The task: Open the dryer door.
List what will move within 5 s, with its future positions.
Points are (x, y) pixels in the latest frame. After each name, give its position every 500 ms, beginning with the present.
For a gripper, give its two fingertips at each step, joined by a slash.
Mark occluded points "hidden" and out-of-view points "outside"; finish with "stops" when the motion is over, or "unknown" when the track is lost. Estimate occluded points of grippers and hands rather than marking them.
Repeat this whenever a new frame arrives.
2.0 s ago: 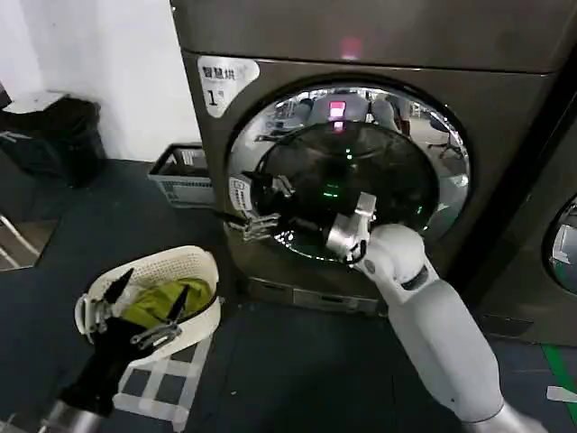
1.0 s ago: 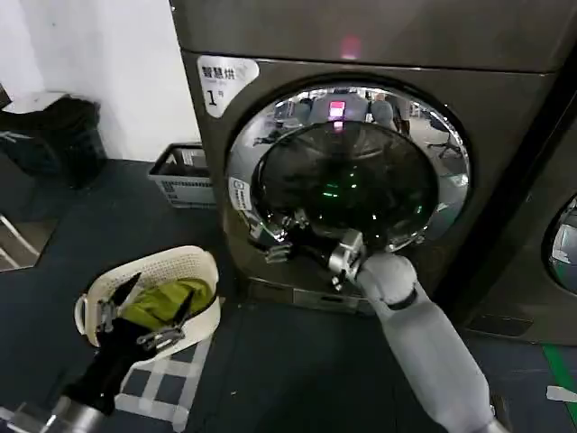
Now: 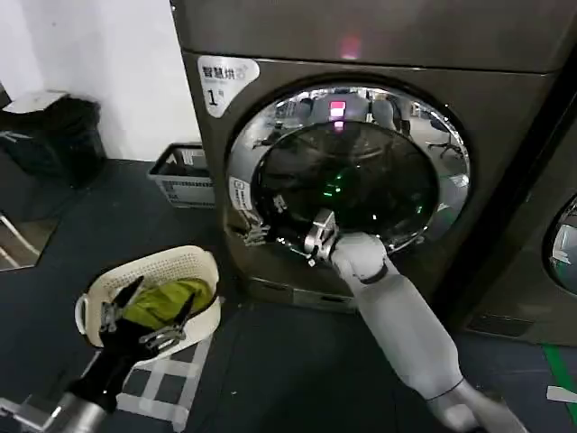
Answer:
round chrome-rimmed dryer door: (348, 174) (346, 181) (344, 189) (344, 202) (348, 218) (352, 228) (355, 235) (362, 244) (385, 267) (436, 289) (493, 293)
left gripper: (143, 276)/(195, 292) (133, 271)/(184, 284) (124, 260)/(173, 271) (125, 241)/(169, 253) (139, 219)/(176, 233) (188, 214)/(216, 237) (231, 230)/(251, 268) (272, 249)/(284, 295) (313, 263)/(329, 318) (363, 283)/(382, 341) (423, 295)/(441, 353)
right gripper: (225, 226)/(250, 192) (225, 242)/(248, 204) (233, 272)/(249, 223) (243, 311)/(253, 254) (252, 349)/(261, 285) (277, 369)/(276, 300) (318, 359)/(319, 293) (361, 339)/(365, 279) outside outside outside

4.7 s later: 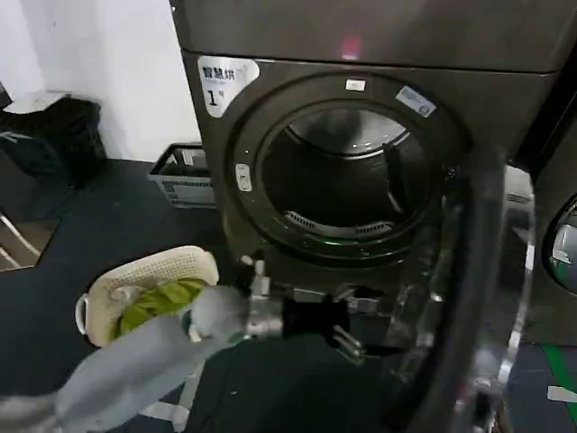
round chrome-rimmed dryer door: (463, 298) (512, 290) (521, 280) (530, 270) (536, 263) stops
left gripper: (386, 293)/(406, 350) (448, 296)/(465, 355) (483, 289)/(504, 347) (517, 283)/(542, 339) (534, 271)/(560, 326) (508, 248)/(537, 300) (450, 231)/(478, 279) (361, 236)/(386, 281) (261, 254)/(283, 297) (180, 266)/(192, 308) (135, 271)/(137, 314)

